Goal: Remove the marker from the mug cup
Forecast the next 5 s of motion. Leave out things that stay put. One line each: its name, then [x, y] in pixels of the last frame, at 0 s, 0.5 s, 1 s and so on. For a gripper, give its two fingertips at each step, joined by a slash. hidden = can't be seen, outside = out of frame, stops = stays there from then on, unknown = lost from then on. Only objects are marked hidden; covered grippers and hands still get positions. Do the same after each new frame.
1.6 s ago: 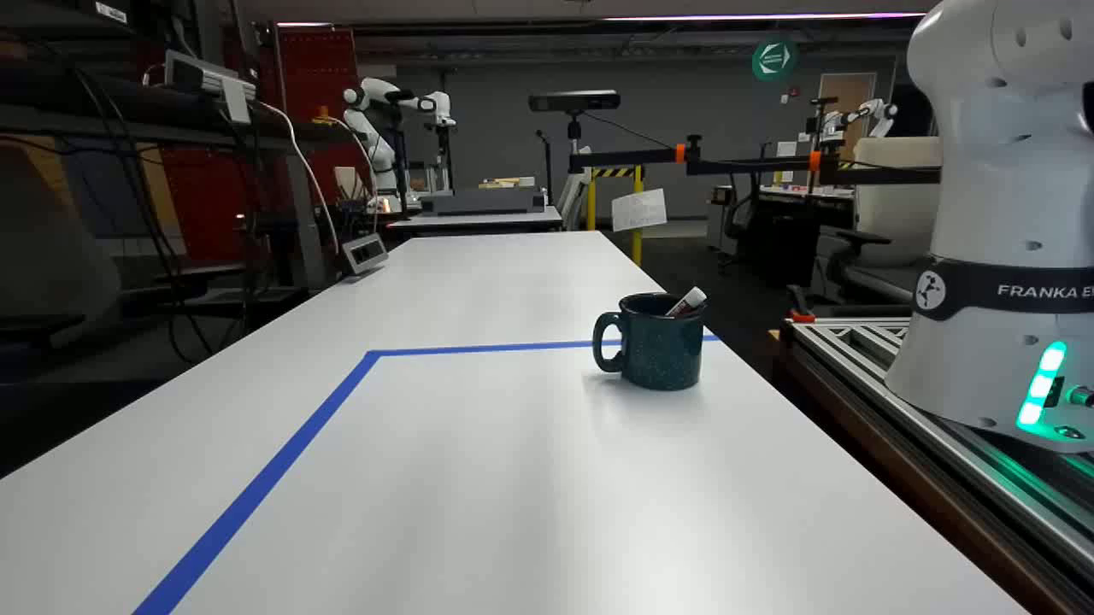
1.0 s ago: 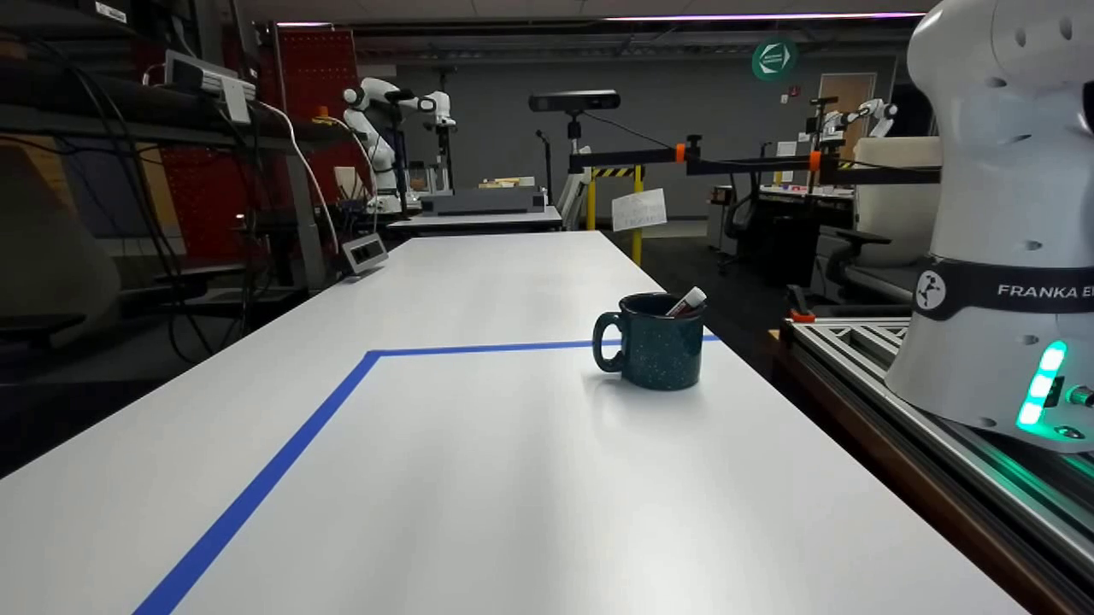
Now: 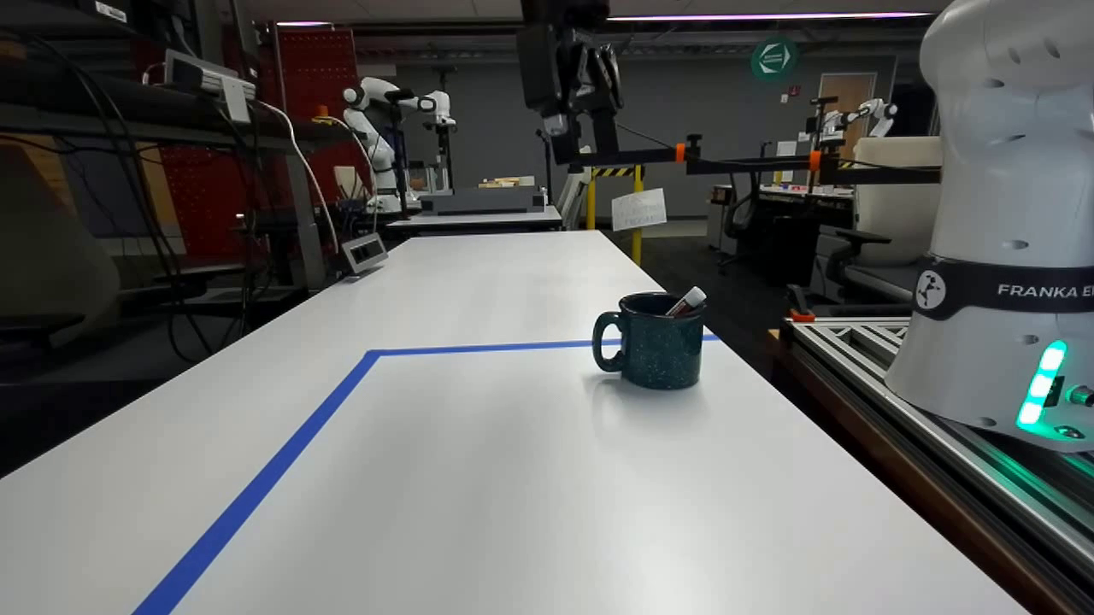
gripper: [608, 160]/[572, 167] [651, 212]/[624, 237] [669, 238]/[648, 269] [674, 256]/[658, 289] [672, 260]/[657, 294] [670, 265]/[663, 295] [673, 279]/[675, 304] [675, 293]/[679, 308] [674, 296]/[679, 311] [676, 305]/[681, 315] [680, 313]/[682, 318]

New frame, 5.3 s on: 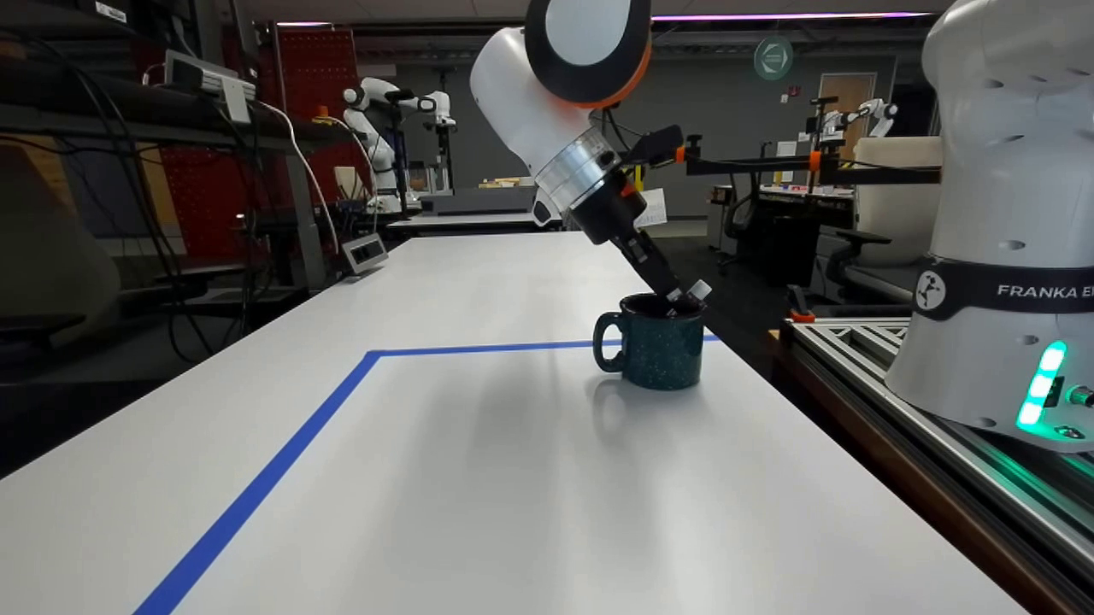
Expo marker with orange-brown cap: [670, 321] [691, 271] [677, 237] [617, 281] [557, 326] [549, 382] [550, 404] [550, 413] stops
gripper: [685, 306]/[688, 311] [705, 257]/[708, 260] [690, 227]/[694, 230] [638, 254]/[638, 258] [575, 316]/[572, 322] [568, 377]/[566, 385] [573, 389]/[571, 401] [592, 368]/[593, 404] [605, 318]/[614, 356] [607, 282]/[620, 314] [609, 270]/[622, 301]

